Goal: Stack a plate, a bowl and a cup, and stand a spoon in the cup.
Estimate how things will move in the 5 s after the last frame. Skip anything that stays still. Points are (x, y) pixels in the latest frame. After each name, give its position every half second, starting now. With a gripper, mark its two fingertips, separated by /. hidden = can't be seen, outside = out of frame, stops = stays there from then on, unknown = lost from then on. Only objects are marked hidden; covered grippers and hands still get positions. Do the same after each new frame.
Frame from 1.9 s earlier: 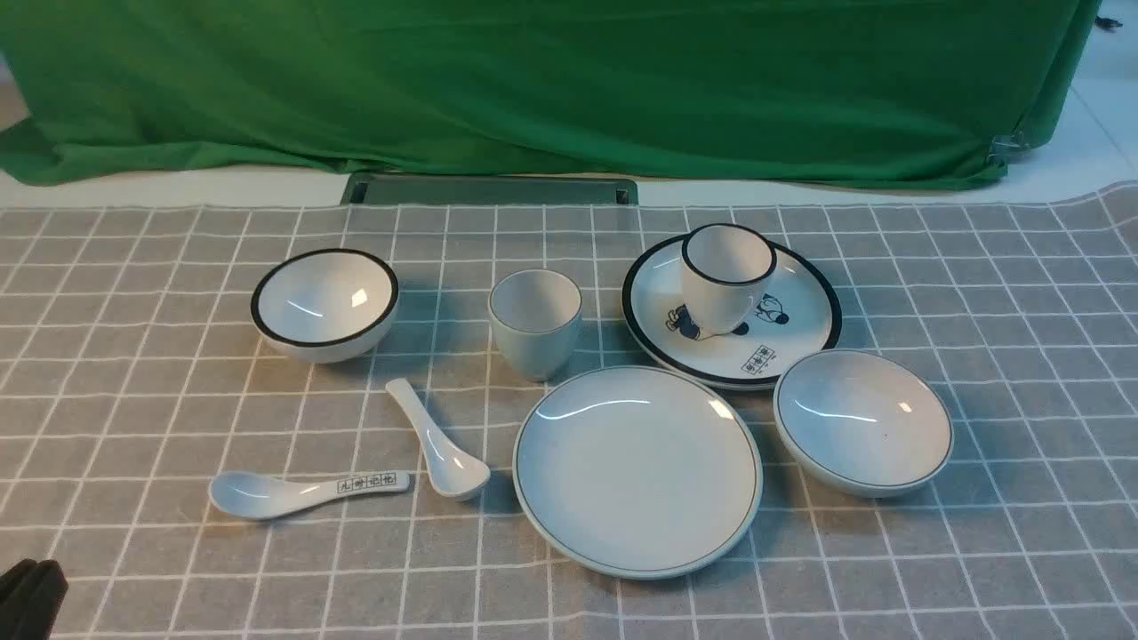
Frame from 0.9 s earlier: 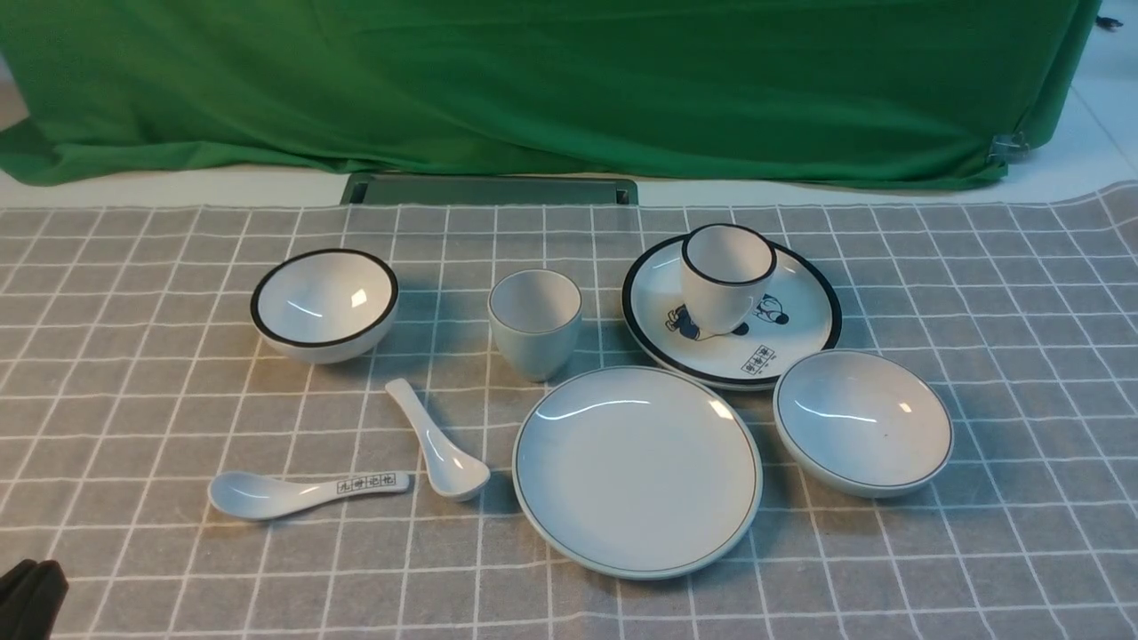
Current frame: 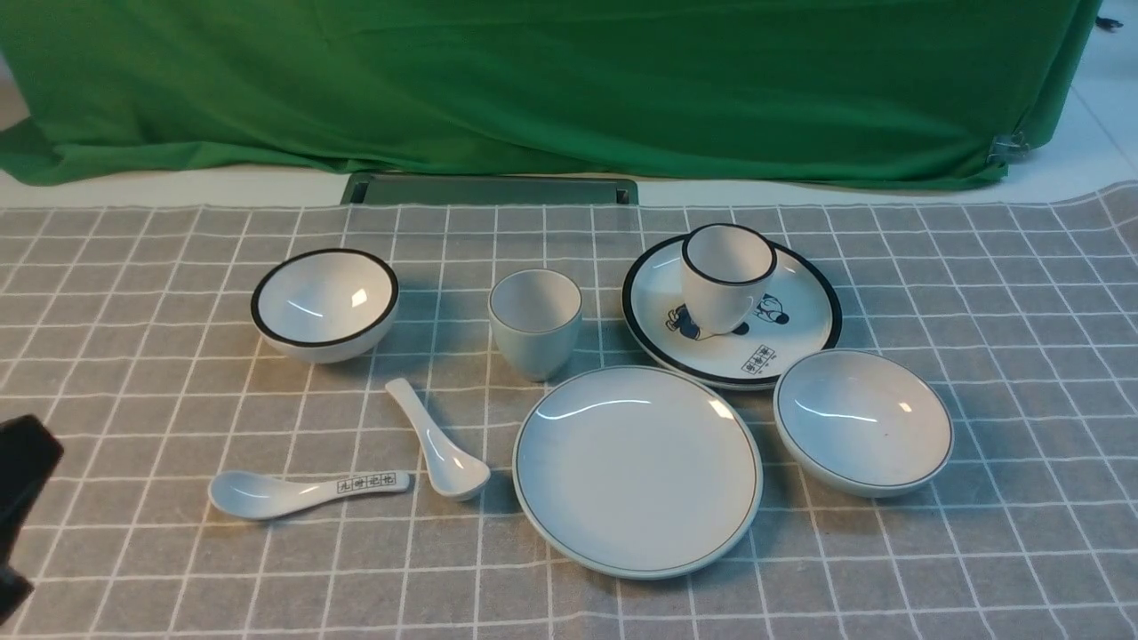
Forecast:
white bowl with thin rim line: (862, 423) (862, 423) (862, 423) (862, 423) (862, 423) (862, 423) (862, 423) (863, 422) (868, 419) (725, 395) (672, 437)
robot's left gripper: (17, 442)/(20, 442) (230, 513)/(233, 513) (244, 530)/(247, 530) (246, 528)/(248, 528) (250, 526)/(253, 527) (253, 535)/(256, 536) (274, 501)/(277, 503) (273, 505)/(275, 506) (273, 507)/(275, 508) (269, 483)/(271, 484) (271, 498)/(274, 500)
robot's right gripper: outside outside outside outside outside (1123, 522)/(1136, 519) (927, 484)/(947, 470) (812, 511)/(842, 471) (806, 499)/(818, 479) (684, 452)/(689, 443) (598, 516)/(602, 507)

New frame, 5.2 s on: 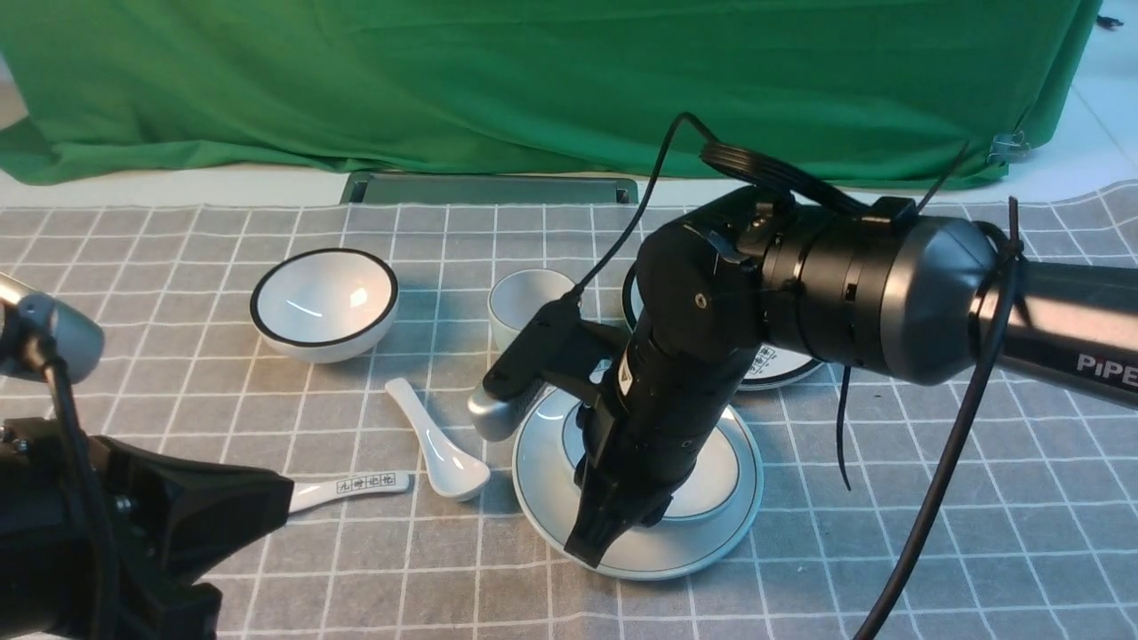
white bowl with thin rim line: (651, 453) (645, 465) (638, 476) stops
plain white cup: (535, 324) (535, 324) (535, 324) (532, 324) (525, 299) (628, 405) (634, 427) (639, 444) stops
robot's left gripper: (270, 497)/(273, 499) (325, 461)/(327, 463) (528, 329)/(533, 334) (544, 301)/(571, 335) (559, 326)/(561, 329) (660, 457)/(661, 461) (649, 467)/(656, 479) (663, 405)/(705, 460) (495, 372)/(528, 390) (382, 412)/(434, 413) (394, 423)/(445, 422)
robot's right gripper: (598, 520)/(606, 505) (608, 460)/(638, 409) (907, 495)/(909, 491) (1017, 575)/(1021, 569) (1034, 582)/(1039, 574) (1103, 550)/(1108, 542) (1116, 580)/(1123, 571) (1095, 553)/(1102, 544) (1062, 507)/(1072, 493) (1065, 513)/(1076, 497) (1066, 515)/(1077, 498)

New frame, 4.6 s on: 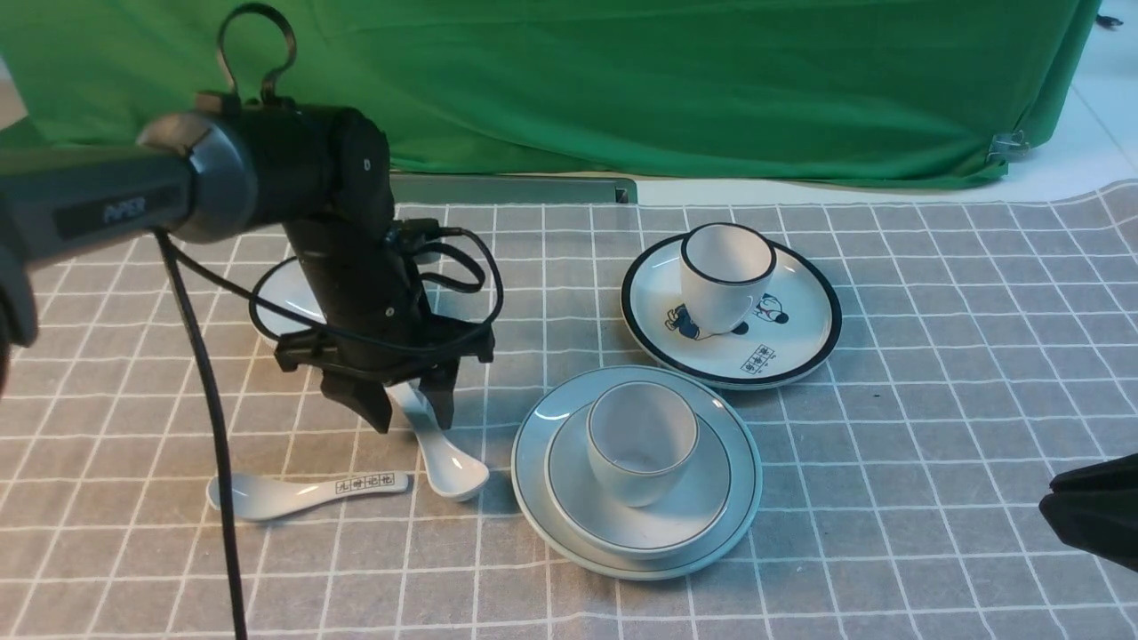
plain white spoon: (439, 443) (418, 455) (448, 432) (527, 374) (631, 306) (625, 335) (636, 393) stops
robot's left gripper: (388, 417)/(440, 417) (396, 425)/(439, 424) (443, 433)/(447, 433) (534, 272)/(538, 273) (661, 262)/(665, 266) (643, 301)/(647, 304) (645, 340)/(662, 354) (617, 299)/(682, 350) (634, 270)/(704, 335) (530, 180)/(617, 258) (270, 333)/(272, 335)
robot's right gripper: (1065, 513)/(1076, 497) (1066, 515)/(1077, 498) (1066, 515)/(1077, 498) (1082, 538)/(1093, 521) (1055, 495)/(1067, 479) (1053, 495)/(1065, 480) (1053, 495)/(1065, 480) (1052, 496)/(1065, 480) (1050, 494)/(1063, 477) (1076, 468)/(1090, 451) outside

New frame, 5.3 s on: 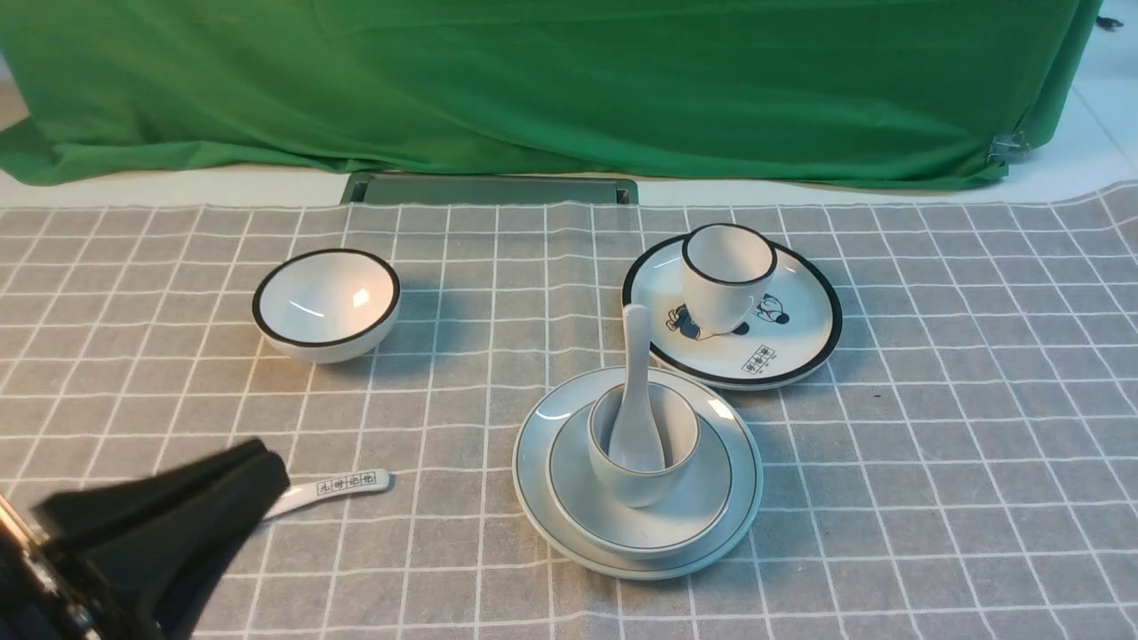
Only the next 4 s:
robot's left gripper: (262, 460)/(264, 461) (290, 592)/(292, 593) (291, 619)/(292, 620) (291, 619)/(293, 621) (291, 619)/(293, 621) (291, 619)/(293, 620) (52, 486)/(55, 486) (0, 588)/(3, 588) outside/(1, 586)

